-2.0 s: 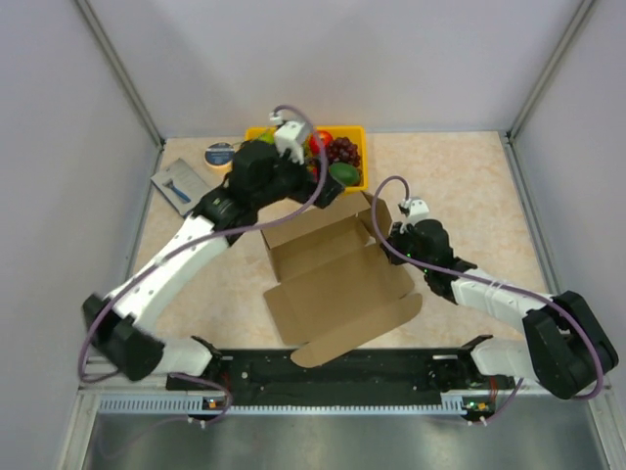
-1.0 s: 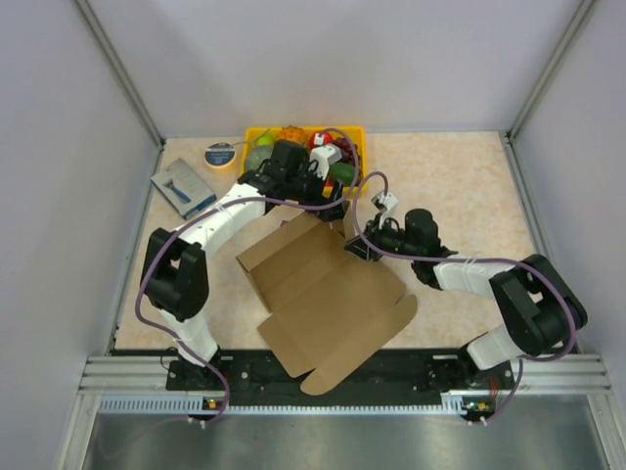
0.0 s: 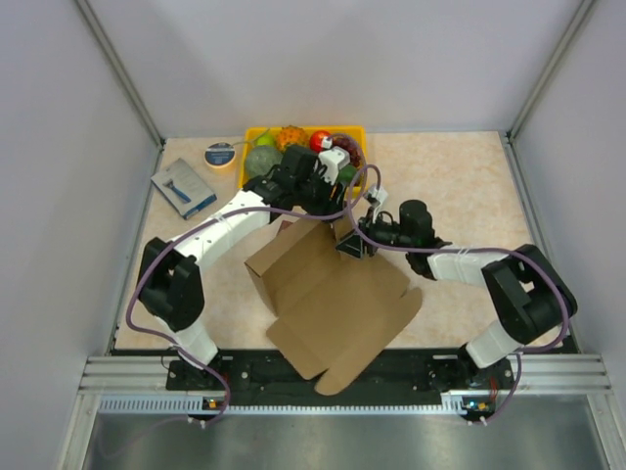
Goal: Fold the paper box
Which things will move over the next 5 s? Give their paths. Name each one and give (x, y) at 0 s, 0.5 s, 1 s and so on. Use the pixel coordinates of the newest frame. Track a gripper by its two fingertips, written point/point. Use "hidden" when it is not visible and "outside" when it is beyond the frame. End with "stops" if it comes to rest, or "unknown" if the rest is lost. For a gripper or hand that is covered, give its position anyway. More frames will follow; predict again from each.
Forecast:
brown cardboard box: (331, 302) (331, 298) (329, 296) (329, 293) (330, 290) (331, 287) (330, 283) (331, 280) (334, 276) stops
robot's left gripper: (327, 204)/(342, 214) (325, 204)/(340, 215) (321, 202)/(341, 217) (265, 196)/(298, 208) (258, 266)/(291, 267) (227, 276)/(263, 273) (244, 290)/(275, 287) (250, 272)/(268, 267) (259, 266)/(262, 265) (257, 259)/(259, 259) (263, 257)/(265, 257)
robot's right gripper: (335, 246)/(340, 240) (357, 228)/(371, 216) (332, 233)/(339, 216) (330, 232)/(336, 215) (331, 228)/(338, 213) (329, 224)/(337, 208) (328, 220)/(337, 205) (325, 225)/(333, 209) (327, 222)/(338, 206) (333, 226)/(343, 210) (329, 213)/(340, 199)

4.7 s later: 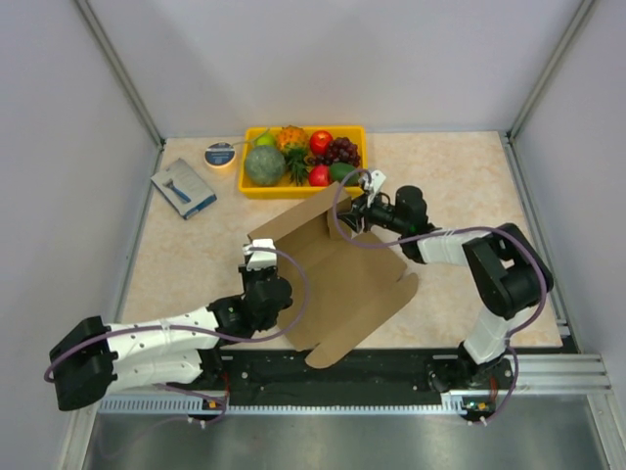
brown cardboard box: (335, 273) (337, 274) (337, 282) (333, 291) (334, 297) (338, 295) (335, 284) (335, 283) (336, 278) stops
robot's left gripper: (259, 258)/(260, 257) (263, 258)/(264, 258) (262, 257)/(264, 257) (261, 257)/(262, 257) (267, 257)/(269, 257) (271, 252)/(272, 252) (266, 244)/(267, 244) stops
robot's right gripper: (336, 214)/(342, 206) (327, 210)/(336, 199) (330, 228)/(342, 208) (335, 246)/(344, 222) (349, 255)/(361, 234) (355, 229)/(375, 211) (373, 235)/(390, 216) (362, 235)/(372, 224) (355, 227)/(366, 218) (360, 213)/(360, 213) (340, 226)/(360, 210)

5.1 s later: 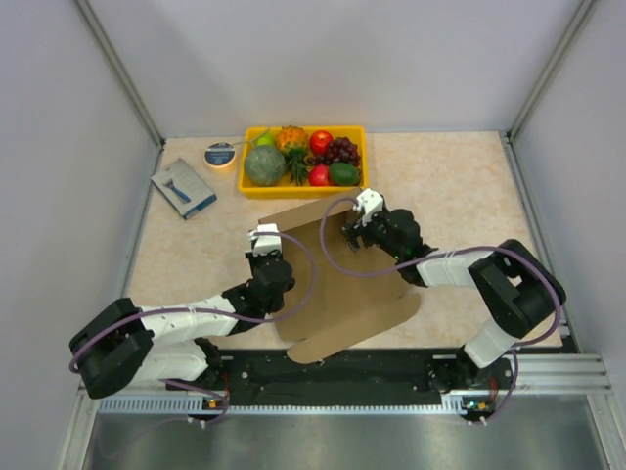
brown cardboard box: (337, 274) (336, 284) (335, 288) (335, 286) (335, 286) (332, 281) (334, 278) stops
robot's right gripper: (342, 228)/(361, 211) (346, 228)/(359, 217) (338, 238)/(363, 222) (353, 252)/(372, 233) (353, 250)/(368, 235) (357, 231)/(358, 230) (357, 223)/(359, 222) (357, 216)/(357, 216) (358, 222)/(367, 220) (361, 237)/(385, 229) (359, 214)/(374, 209)

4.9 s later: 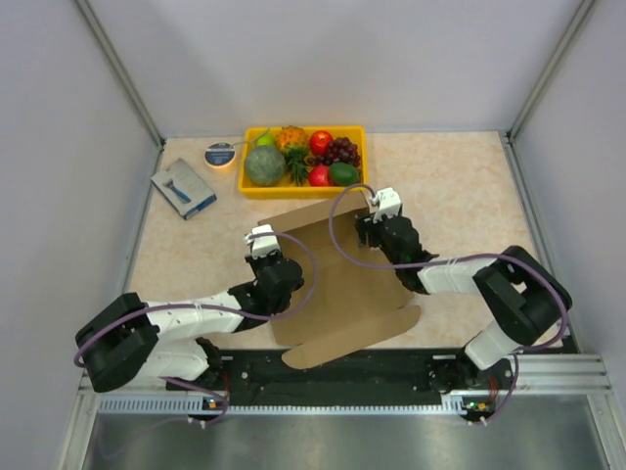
robot's left gripper: (267, 246)/(267, 246) (271, 245)/(272, 244) (270, 245)/(271, 245) (263, 254)/(282, 249) (257, 258)/(284, 254) (263, 254)/(279, 252) (262, 253)/(278, 251) (254, 258)/(279, 254) (266, 238)/(281, 237) (271, 235)/(276, 234) (255, 245)/(284, 241)
robot's right gripper: (357, 222)/(379, 215) (365, 208)/(365, 208) (370, 229)/(402, 223) (395, 256)/(426, 259) (398, 267)/(426, 277) (361, 243)/(387, 236) (353, 196)/(360, 193) (364, 200)/(365, 200) (371, 201)/(371, 201) (373, 213)/(373, 213) (364, 219)/(365, 219)

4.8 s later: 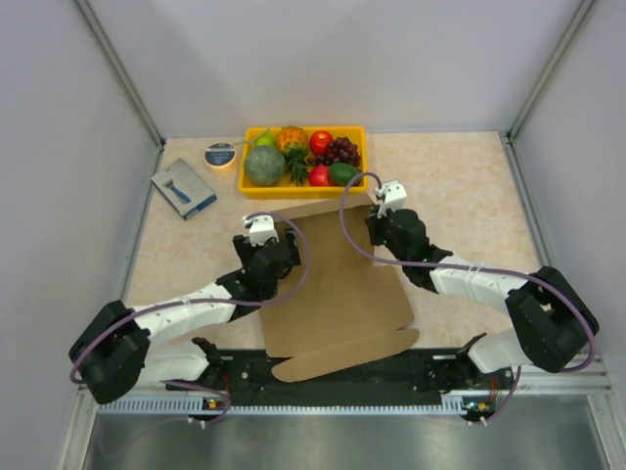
brown cardboard box: (335, 289) (335, 289) (335, 289) (334, 290) (335, 292) (333, 292) (327, 286) (330, 290) (336, 298) (343, 305) (352, 302)
robot's left gripper: (257, 246)/(289, 242) (260, 250)/(285, 249) (270, 243)/(270, 243) (257, 251)/(281, 248) (257, 259)/(283, 258) (266, 255)/(271, 254) (270, 238)/(270, 238) (253, 252)/(285, 246) (257, 250)/(290, 247) (243, 253)/(274, 254) (264, 301)/(290, 301)

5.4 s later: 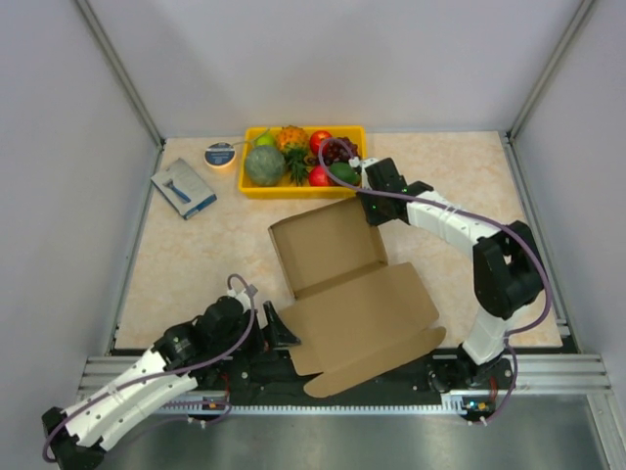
brown cardboard box: (351, 297) (352, 293) (341, 278) (340, 276) (339, 274) (344, 274) (352, 274) (343, 268) (333, 258) (328, 249) (315, 256)
robot's left gripper: (279, 355)/(299, 342) (306, 331)/(306, 331) (304, 311)/(304, 311) (302, 307)/(302, 307) (302, 306)/(302, 306) (302, 303)/(302, 303) (297, 322)/(303, 303) (279, 281)/(293, 289) (346, 150)/(364, 178) (340, 160)/(342, 172) (316, 174)/(316, 174)
robot's right gripper: (369, 220)/(370, 219) (357, 221)/(377, 214) (406, 193)/(445, 191) (397, 293)/(416, 305) (393, 308)/(402, 324) (394, 293)/(396, 302) (401, 284)/(401, 284) (414, 266)/(414, 266) (397, 233)/(397, 233) (381, 215)/(381, 215) (393, 199)/(413, 198)

